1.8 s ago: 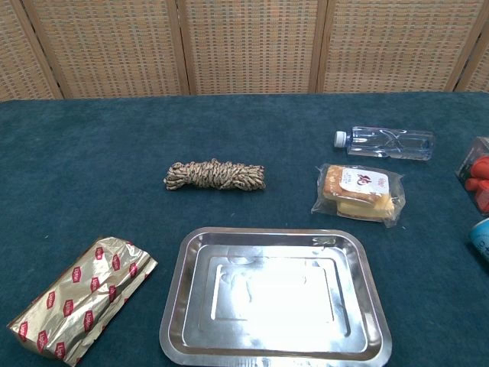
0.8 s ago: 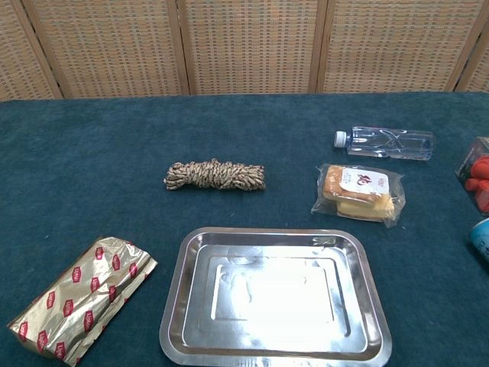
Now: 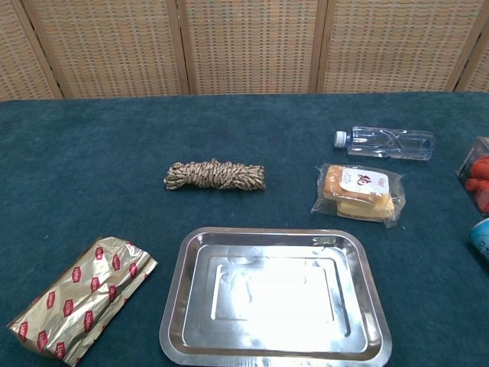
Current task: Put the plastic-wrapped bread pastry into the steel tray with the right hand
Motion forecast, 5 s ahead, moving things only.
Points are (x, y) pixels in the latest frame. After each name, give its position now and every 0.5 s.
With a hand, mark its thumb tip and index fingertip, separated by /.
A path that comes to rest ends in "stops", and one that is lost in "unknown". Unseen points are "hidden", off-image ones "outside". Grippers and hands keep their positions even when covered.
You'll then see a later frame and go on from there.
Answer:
five-fingered robot hand: outside (487, 183)/(473, 105) (466, 194)/(434, 119) (437, 202)/(393, 132) (389, 204)/(349, 139) (376, 210)/(340, 147) (372, 216)/(338, 160) (369, 216)/(340, 167) (369, 213)/(342, 167) (368, 206)/(339, 159) (360, 215)/(331, 164)

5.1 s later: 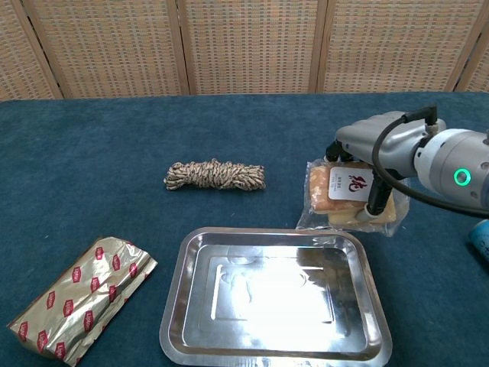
plastic-wrapped bread pastry: (354, 195) (348, 201) (322, 232) (292, 265) (283, 278) (288, 274) stops
five-fingered robot hand: (358, 217)/(329, 166) (354, 222)/(321, 172) (333, 252)/(289, 201) (306, 282)/(256, 232) (298, 292)/(246, 244) (306, 286)/(244, 227) (324, 287)/(253, 226) (354, 260)/(282, 203) (389, 203)/(327, 155) outside outside

